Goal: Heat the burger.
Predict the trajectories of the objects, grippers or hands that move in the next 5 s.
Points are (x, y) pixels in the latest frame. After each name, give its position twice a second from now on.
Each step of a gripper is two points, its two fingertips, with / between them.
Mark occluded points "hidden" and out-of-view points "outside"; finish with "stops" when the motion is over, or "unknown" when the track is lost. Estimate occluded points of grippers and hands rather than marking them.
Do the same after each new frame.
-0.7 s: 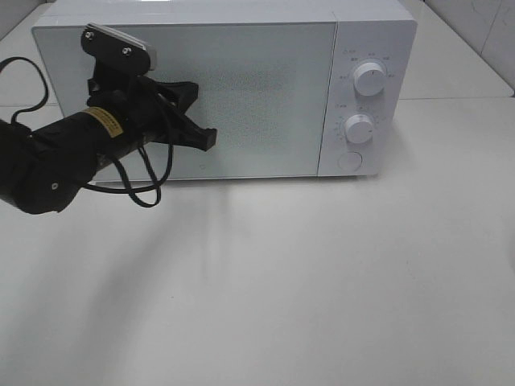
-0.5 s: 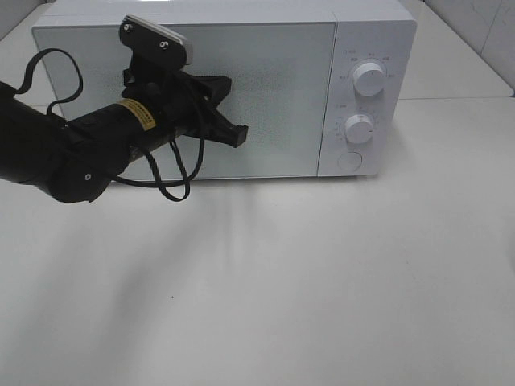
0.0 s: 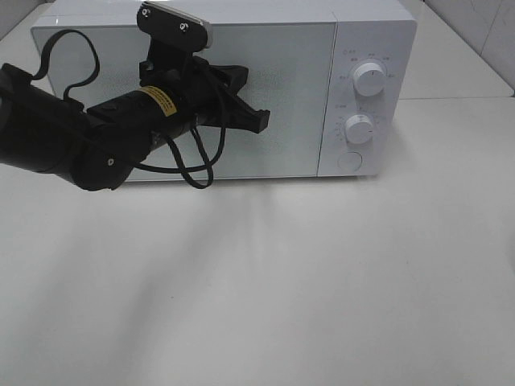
black robot gripper: (245, 73)/(267, 120) (234, 81)/(253, 126) (222, 89)/(239, 131) (216, 101)/(228, 145) (142, 92)/(159, 141) outside outside outside outside outside outside

